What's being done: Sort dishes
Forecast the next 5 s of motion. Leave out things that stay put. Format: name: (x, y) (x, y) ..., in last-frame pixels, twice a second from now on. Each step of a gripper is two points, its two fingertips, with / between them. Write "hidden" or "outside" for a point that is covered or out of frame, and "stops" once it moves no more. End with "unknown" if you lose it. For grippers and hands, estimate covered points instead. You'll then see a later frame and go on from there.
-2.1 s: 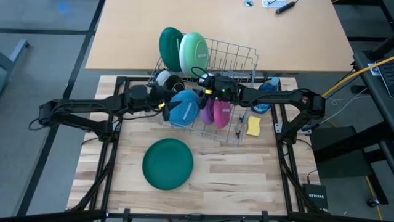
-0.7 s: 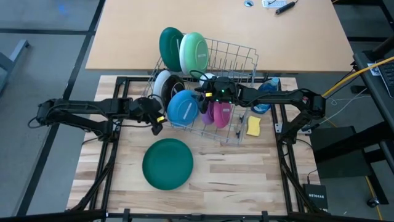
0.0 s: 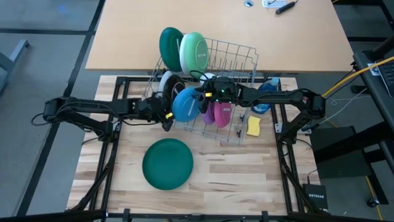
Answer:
robot's left gripper: (174, 117)/(175, 118) (178, 115)/(179, 116) (182, 111)/(183, 112) (181, 109)/(183, 113) (180, 107)/(183, 112) (176, 115)/(177, 121) (168, 161)/(164, 168) (158, 186)/(155, 193) (158, 187)/(155, 194) (155, 183)/(152, 190) (152, 180)/(148, 187)
robot's right gripper: (191, 96)/(195, 90) (193, 92)/(197, 87) (193, 93)/(197, 87) (193, 93)/(197, 87) (193, 93)/(197, 87) (196, 92)/(199, 86) (200, 138)/(198, 130) (205, 163)/(203, 154) (209, 171)/(206, 162) stops

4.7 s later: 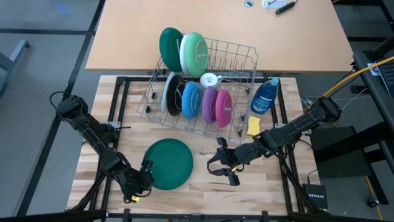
dark green plate: (167, 164) (168, 163) (168, 162) (169, 162) (169, 163) (172, 162) (180, 136) (189, 82) (204, 44) (216, 38) (214, 42)
robot's left gripper: (154, 182)/(151, 190) (153, 178)/(149, 185) (152, 180)/(148, 187) (154, 177)/(151, 183) (155, 184)/(155, 184) (161, 189)/(161, 189) (169, 163)/(169, 163) (177, 101)/(177, 101) (196, 46)/(196, 46) (210, 33)/(210, 33) (211, 36)/(211, 36)
robot's right gripper: (210, 173)/(207, 163) (210, 172)/(207, 163) (210, 172)/(208, 163) (210, 172)/(208, 163) (210, 172)/(208, 163) (209, 167)/(207, 158) (220, 131)/(222, 121) (229, 89)/(234, 80) (234, 58)/(238, 53) (247, 43)/(252, 41) (243, 43)/(249, 42)

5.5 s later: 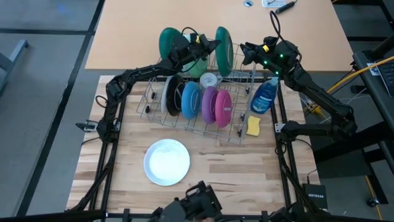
dark green plate: (224, 51) (222, 55) (220, 58) stops
robot's left gripper: (221, 42)/(221, 42) (219, 46)/(219, 46) (216, 46)/(217, 45) (215, 45)/(217, 43) (213, 40)/(214, 37) (213, 45)/(216, 44) (214, 39)/(217, 38) (223, 59)/(221, 62) (205, 98)/(200, 100) (178, 124)/(176, 129) (154, 144)/(156, 149)
robot's right gripper: (241, 44)/(246, 43) (241, 44)/(246, 43) (241, 48)/(246, 46) (240, 49)/(246, 48) (240, 49)/(246, 48) (240, 50)/(245, 48) (240, 53)/(245, 52) (229, 69)/(231, 66) (217, 100)/(217, 96) (221, 134)/(222, 129) (216, 155)/(218, 149)

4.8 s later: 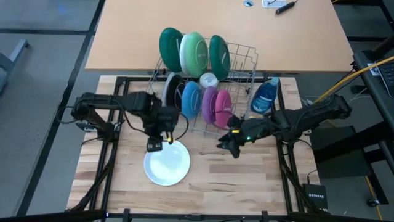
white plate: (167, 162) (167, 162) (167, 162) (167, 162) (174, 164) (183, 165) (185, 165) (187, 165) (186, 166) (183, 167) (179, 171)
robot's left gripper: (159, 139)/(159, 143) (143, 152)/(145, 156) (140, 158)/(141, 160) (138, 155)/(138, 155) (149, 161)/(149, 161) (160, 168)/(160, 168) (161, 168)/(161, 168) (164, 168)/(164, 168) (164, 167)/(164, 167) (162, 166)/(162, 166) (155, 172)/(155, 172)
robot's right gripper: (217, 145)/(219, 140) (217, 161)/(219, 155) (220, 166)/(224, 161) (213, 171)/(218, 169) (200, 178)/(204, 177) (200, 174)/(205, 175) (204, 176)/(210, 177) (204, 169)/(210, 171) (195, 169)/(200, 171) (189, 173)/(191, 174) (186, 176)/(187, 177)

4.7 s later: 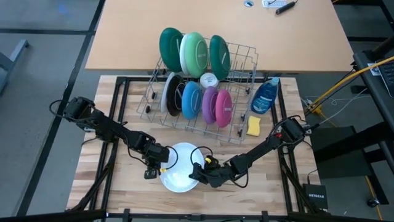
white plate: (182, 168) (178, 174) (171, 175) (163, 168) (158, 158) (157, 149) (156, 145) (155, 141) (156, 137) stops
robot's left gripper: (159, 169)/(159, 169) (149, 168)/(149, 168) (137, 165)/(137, 165) (135, 167)/(134, 168) (132, 171)/(124, 176) (140, 163)/(133, 169) (139, 161)/(134, 167) (149, 147)/(146, 153) (151, 142)/(149, 146) (149, 142)/(148, 144) (144, 143)/(144, 144)
robot's right gripper: (189, 175)/(190, 176) (184, 178)/(186, 179) (182, 186)/(184, 188) (173, 179)/(174, 181) (167, 161)/(168, 164) (166, 159)/(167, 162) (166, 157)/(167, 160) (163, 151)/(164, 154) (163, 149)/(163, 153) (162, 143)/(162, 149) (162, 147)/(162, 153)

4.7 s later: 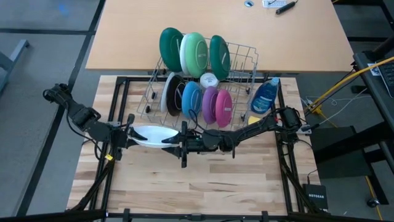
white plate: (155, 136) (153, 138) (151, 141) (177, 121) (202, 101) (227, 80) (237, 57) (232, 52) (229, 51) (230, 53) (231, 56)
robot's left gripper: (147, 142)/(146, 144) (143, 144)/(142, 145) (142, 145)/(141, 146) (143, 143)/(142, 145) (174, 123)/(174, 125) (221, 85)/(222, 85) (237, 57)/(238, 58) (229, 51)/(231, 51) (228, 50)/(229, 50) (228, 51)/(230, 51) (230, 55)/(231, 55)
robot's right gripper: (162, 142)/(162, 148) (162, 153)/(163, 159) (168, 166)/(169, 172) (188, 132)/(182, 133) (223, 92)/(219, 89) (260, 61)/(260, 58) (277, 53)/(281, 52) (260, 58)/(265, 56) (268, 56)/(275, 55) (267, 62)/(273, 61) (264, 63)/(270, 62)

